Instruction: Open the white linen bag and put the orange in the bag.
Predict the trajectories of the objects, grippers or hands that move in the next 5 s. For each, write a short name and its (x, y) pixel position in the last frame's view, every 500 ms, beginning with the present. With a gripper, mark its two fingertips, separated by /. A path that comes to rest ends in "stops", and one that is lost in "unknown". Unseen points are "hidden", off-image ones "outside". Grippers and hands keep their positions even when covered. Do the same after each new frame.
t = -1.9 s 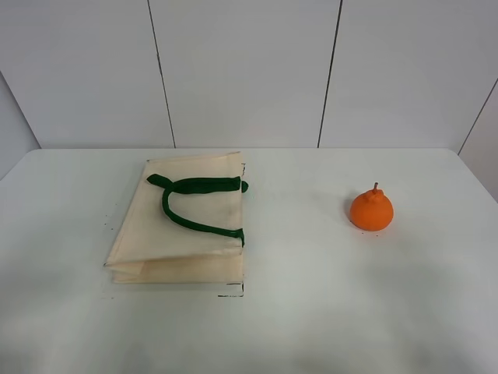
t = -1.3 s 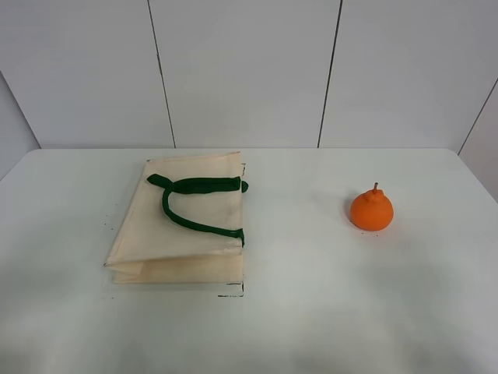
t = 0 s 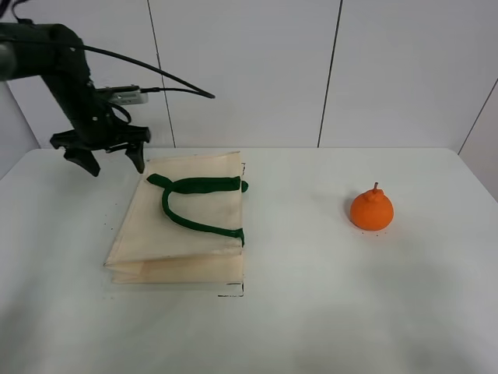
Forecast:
white linen bag with green handles: (183, 221) (183, 221) (183, 220) (182, 220) (181, 219) (179, 203) (178, 196) stops
orange: (371, 210) (371, 210) (371, 210) (371, 210) (371, 210) (371, 210) (371, 210) (371, 210) (371, 210) (371, 210) (366, 181)
left gripper: (97, 176)/(142, 173) (130, 198)/(172, 195) (151, 199)/(186, 197) (157, 169)/(177, 168) (162, 139)/(167, 139) (143, 79)/(151, 80) (136, 52)/(143, 54) stops
right gripper: outside outside outside outside outside outside outside outside (355, 205)/(398, 202) (359, 210)/(389, 204) (361, 179)/(383, 170)

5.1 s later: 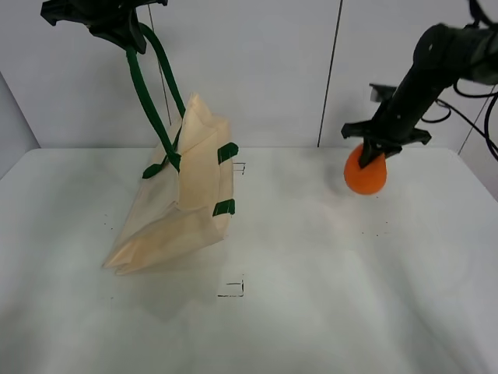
white linen bag with green handles: (179, 196) (179, 196) (180, 196) (183, 196) (187, 197) stops
orange: (365, 171) (289, 129) (224, 147) (206, 161) (190, 185) (180, 201) stops
left gripper: (136, 52)/(144, 54) (136, 52)/(144, 54) (139, 52)/(147, 54) (144, 52)/(152, 54) (144, 52)/(152, 54) (145, 52)/(152, 54) (144, 52)/(152, 54) (144, 52)/(152, 54) (144, 52)/(152, 54) (144, 53)/(153, 55) (147, 57)/(155, 59)
right gripper: (361, 168)/(381, 159) (286, 127)/(306, 119) (221, 145)/(241, 141) (203, 160)/(225, 161) (206, 167)/(240, 168) (237, 169)/(280, 168) (318, 163)/(363, 159) (367, 168)/(415, 166) (393, 202)/(445, 199) (453, 288)/(496, 287) outside

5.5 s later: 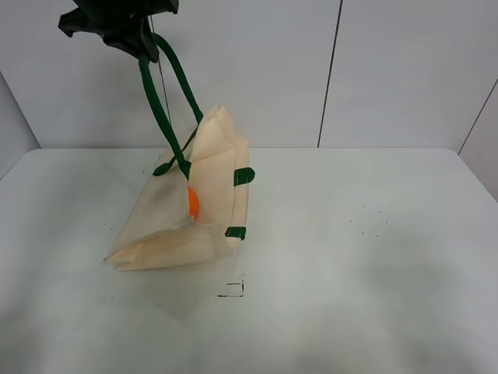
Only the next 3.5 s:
white linen bag with green handles: (190, 199) (189, 211) stops
left gripper: (149, 61)/(156, 62) (173, 149)/(191, 148) (153, 157)/(188, 159) (115, 156)/(152, 156) (86, 154)/(126, 151) (30, 182)/(81, 179) outside outside

